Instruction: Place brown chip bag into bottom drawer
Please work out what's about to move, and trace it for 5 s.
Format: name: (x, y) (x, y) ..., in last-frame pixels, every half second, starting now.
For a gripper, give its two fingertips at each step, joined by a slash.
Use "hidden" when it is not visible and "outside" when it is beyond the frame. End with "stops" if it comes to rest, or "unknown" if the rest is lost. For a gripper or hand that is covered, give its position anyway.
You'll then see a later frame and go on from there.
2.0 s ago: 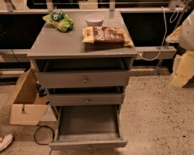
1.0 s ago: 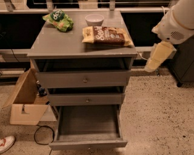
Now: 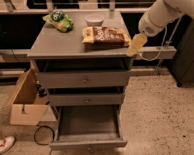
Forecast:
brown chip bag: (107, 36) (107, 36) (107, 36) (107, 36) (107, 36) (107, 36) (107, 36) (112, 33) (120, 35) (131, 39) (142, 42)
robot gripper: (129, 55)/(130, 48) (122, 52)/(123, 43) (113, 48)/(114, 38) (106, 46)/(107, 35) (101, 46)/(101, 34) (97, 43)/(97, 33) (96, 38)/(97, 33) (107, 31)/(107, 26) (119, 30)/(119, 25) (132, 32)/(133, 27) (145, 35)/(146, 29)

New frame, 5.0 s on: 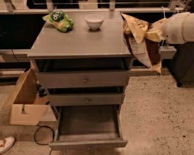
brown chip bag: (142, 42) (142, 59) (136, 77) (131, 89) (127, 93) (117, 106) (107, 119) (106, 120) (105, 121) (104, 123) (104, 124)
robot gripper: (145, 35)/(146, 29) (147, 53)/(149, 47) (140, 73)/(141, 67) (134, 84)/(136, 79) (130, 89)/(132, 84) (119, 102)/(120, 98) (108, 116)/(109, 112) (107, 116)/(107, 113) (104, 117)/(103, 114) (102, 117)/(102, 114) (101, 119)/(101, 116)

